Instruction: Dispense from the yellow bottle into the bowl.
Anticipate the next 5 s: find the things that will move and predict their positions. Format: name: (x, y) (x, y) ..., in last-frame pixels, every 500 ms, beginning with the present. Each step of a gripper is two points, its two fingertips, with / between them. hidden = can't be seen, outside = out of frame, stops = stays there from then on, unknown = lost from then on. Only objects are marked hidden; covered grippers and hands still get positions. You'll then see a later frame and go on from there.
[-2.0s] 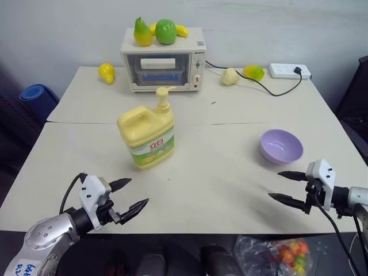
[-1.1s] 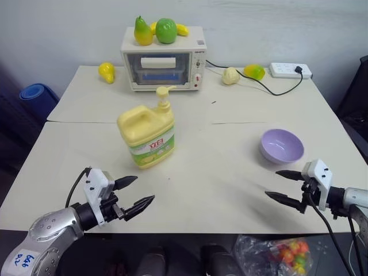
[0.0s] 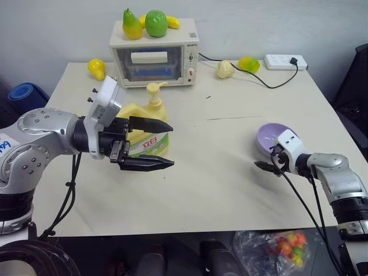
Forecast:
purple bowl: (277, 141) (279, 141) (258, 131) (224, 115) (197, 106) (179, 103) (169, 95) (164, 92) (159, 89) stops
yellow pump bottle: (141, 131) (141, 131) (139, 131) (136, 132) (131, 133) (126, 135) (124, 135) stops
left gripper: (174, 129)/(175, 163) (177, 126)/(177, 160) (163, 105)/(166, 134) (139, 71)/(147, 92) (130, 62)/(135, 72) (137, 74)/(137, 76) (140, 79)/(140, 81) (139, 80)/(139, 82) (138, 82)/(138, 84) stops
right gripper: (269, 147)/(254, 163) (270, 146)/(260, 154) (251, 139)/(245, 144) (222, 126)/(218, 133) (199, 120)/(197, 127) (182, 117)/(181, 124) (172, 109)/(171, 117) (167, 107)/(166, 115) (163, 105)/(162, 113) stops

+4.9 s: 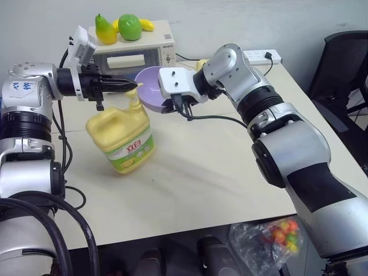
purple bowl: (157, 90) (156, 91) (156, 95) (156, 97) (155, 95) (153, 97) (152, 98) (154, 99) (170, 101) (208, 121) (242, 140)
yellow pump bottle: (123, 136) (122, 137) (123, 140) (122, 142) (123, 143) (122, 144) (121, 144) (121, 142) (120, 141) (122, 140) (125, 138)
left gripper: (137, 84)/(137, 86) (137, 86)/(137, 88) (137, 94)/(137, 95) (137, 97)/(137, 99) (137, 103)/(137, 104) (136, 113)/(136, 115) (137, 118)/(137, 120) (128, 96)/(128, 98) (107, 67)/(107, 69) (110, 92)/(110, 94) (140, 162)/(140, 164)
right gripper: (161, 105)/(161, 113) (161, 106)/(161, 114) (162, 109)/(162, 117) (162, 110)/(162, 119) (161, 110)/(161, 118) (160, 113)/(160, 121) (160, 114)/(160, 122) (161, 115)/(161, 122) (174, 116)/(173, 123) (209, 133)/(207, 139) (239, 151)/(236, 156)

